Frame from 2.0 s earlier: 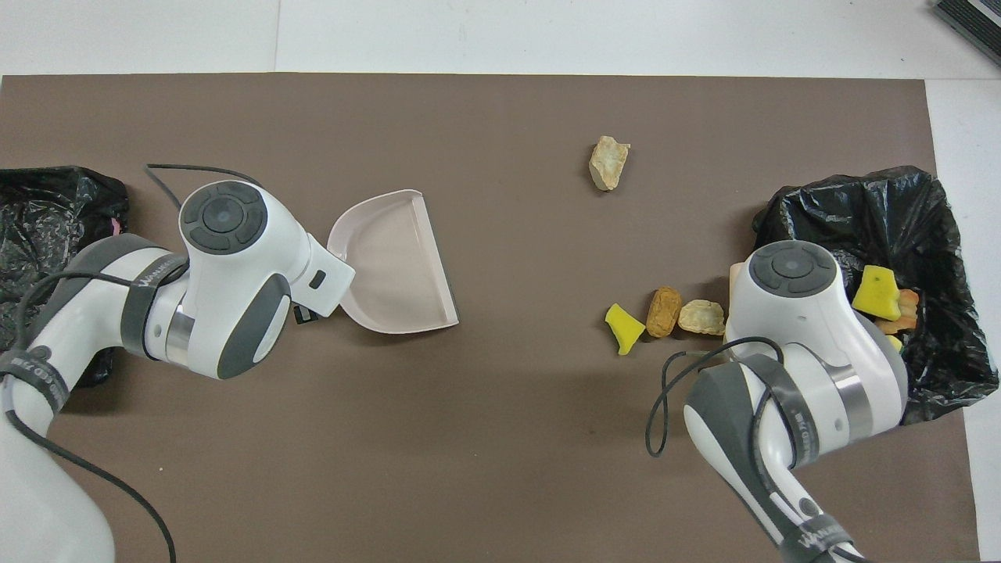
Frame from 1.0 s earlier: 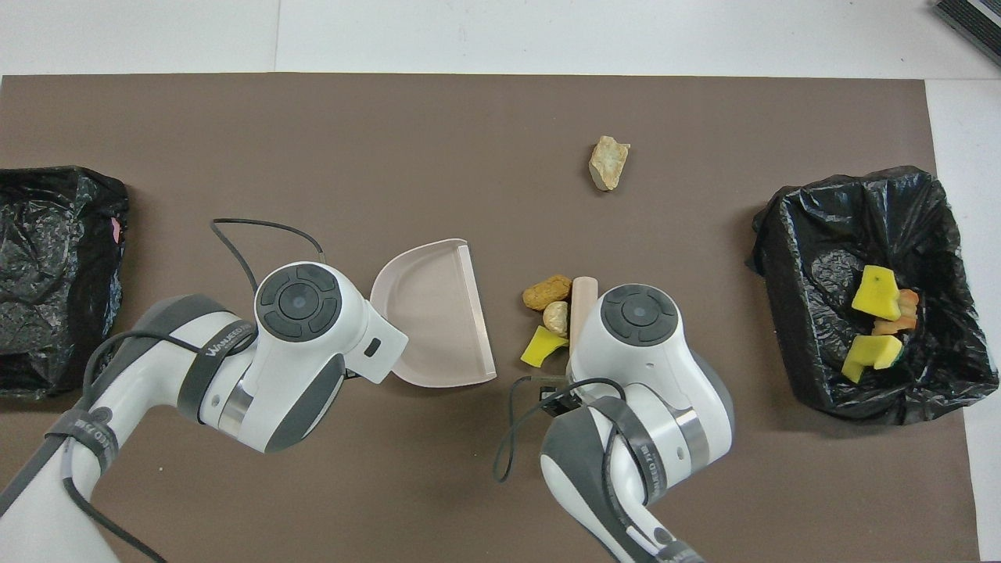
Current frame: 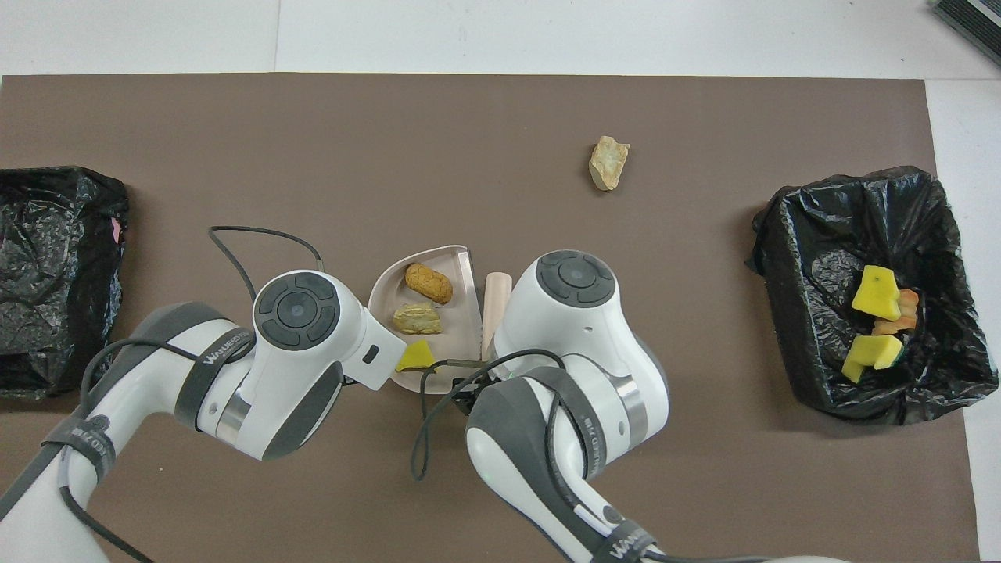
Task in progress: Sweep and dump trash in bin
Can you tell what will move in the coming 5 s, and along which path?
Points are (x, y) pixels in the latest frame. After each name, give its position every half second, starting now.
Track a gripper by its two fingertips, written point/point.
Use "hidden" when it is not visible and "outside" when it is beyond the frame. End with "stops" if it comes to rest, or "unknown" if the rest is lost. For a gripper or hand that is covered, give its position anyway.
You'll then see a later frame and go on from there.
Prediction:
beige dustpan: (407, 325) (407, 325) (404, 323) (402, 322) (400, 321) (392, 317) (390, 315) (372, 311) (331, 297) (204, 257) (40, 243)
beige hand brush: (493, 336) (588, 282) (630, 199) (645, 150) hidden hidden hidden hidden hidden hidden (432, 448)
yellow sponge scrap: (416, 357) (416, 357) (413, 355) (411, 353) (409, 351) (402, 346) (399, 344) (380, 342) (337, 329) (208, 293) (53, 280)
orange-brown nugget: (427, 281) (427, 281) (423, 279) (421, 277) (418, 276) (410, 271) (406, 271) (394, 268) (357, 254) (226, 211) (61, 189)
small pale yellow lump: (416, 317) (416, 317) (413, 315) (411, 314) (409, 313) (400, 309) (398, 308) (383, 304) (342, 289) (209, 250) (47, 233)
angular beige chunk: (608, 163) (608, 163) (608, 163) (609, 167) (586, 194) (525, 244) (498, 267) (452, 295) (387, 305) (258, 262) (84, 245)
robot's left gripper: (352, 346)/(349, 327) (352, 346)/(348, 327) (348, 344)/(343, 325) (348, 344)/(343, 325) (346, 344)/(342, 325) (336, 340)/(331, 321) (329, 338)/(324, 320) (309, 329)/(306, 310) (270, 309)/(268, 290) (134, 277)/(130, 257) outside
robot's right gripper: (515, 416)/(498, 414) (644, 351)/(626, 354) (724, 267)/(707, 275) (698, 199)/(684, 208) (669, 220)/(656, 230) (588, 293)/(575, 302) (508, 368)/(492, 373) (495, 387)/(479, 389) (524, 386)/(506, 387) (465, 467)/(448, 468) (451, 511)/(431, 513)

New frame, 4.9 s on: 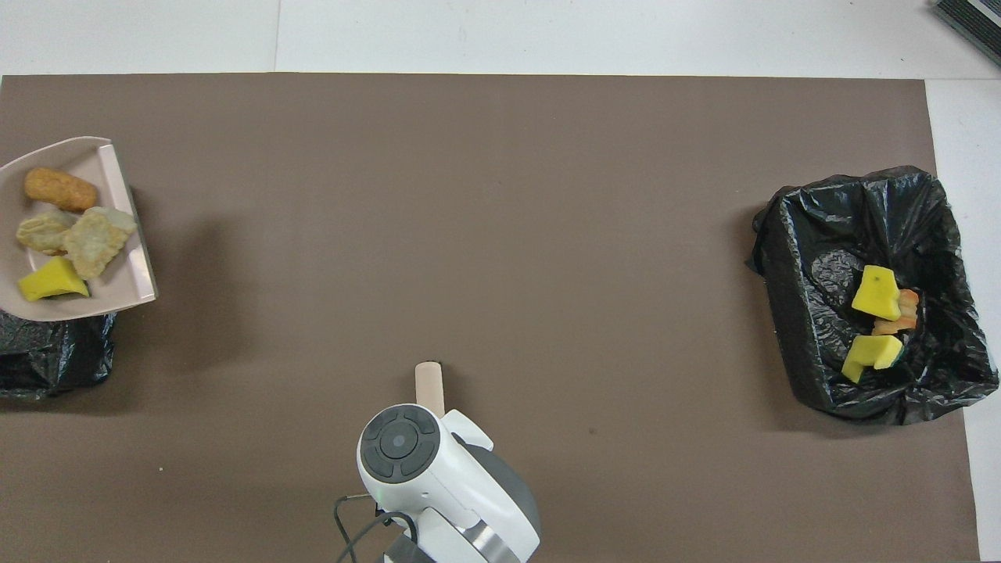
beige dustpan: (47, 239) (18, 256) hidden hidden hidden hidden hidden hidden hidden (241, 244) (395, 253)
beige hand brush: (432, 444) (435, 459) (436, 468) stops
yellow sponge scrap: (53, 280) hidden hidden hidden hidden hidden hidden (5, 368) stops
small pale yellow lump: (47, 233) hidden hidden hidden (0, 247) (0, 247) (0, 247) (0, 247) hidden hidden (0, 247)
angular beige chunk: (98, 241) (40, 259) (25, 278) (38, 255) (45, 241) (39, 242) (39, 242) (39, 242) hidden hidden (39, 242)
robot's left gripper: outside outside outside outside outside outside outside outside outside (261, 288)/(240, 278) (387, 301)/(366, 297)
robot's right gripper: (449, 511)/(432, 513) (472, 480)/(415, 476) (543, 391)/(477, 396) (664, 302)/(595, 318) (783, 239)/(712, 261) (897, 220)/(814, 227) (948, 245)/(861, 247) (947, 250)/(862, 250) (942, 241)/(858, 240) (956, 243)/(872, 240) (944, 242)/(861, 241)

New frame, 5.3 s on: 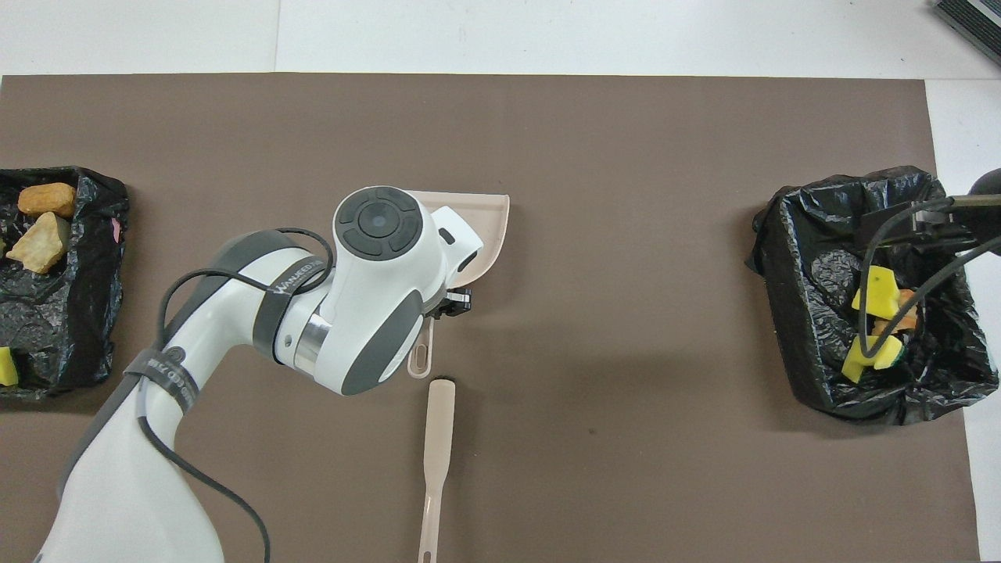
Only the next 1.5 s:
robot's left gripper: (436, 310)/(416, 309) (466, 302)/(421, 302) (371, 253)/(303, 253) (162, 280)/(76, 270)

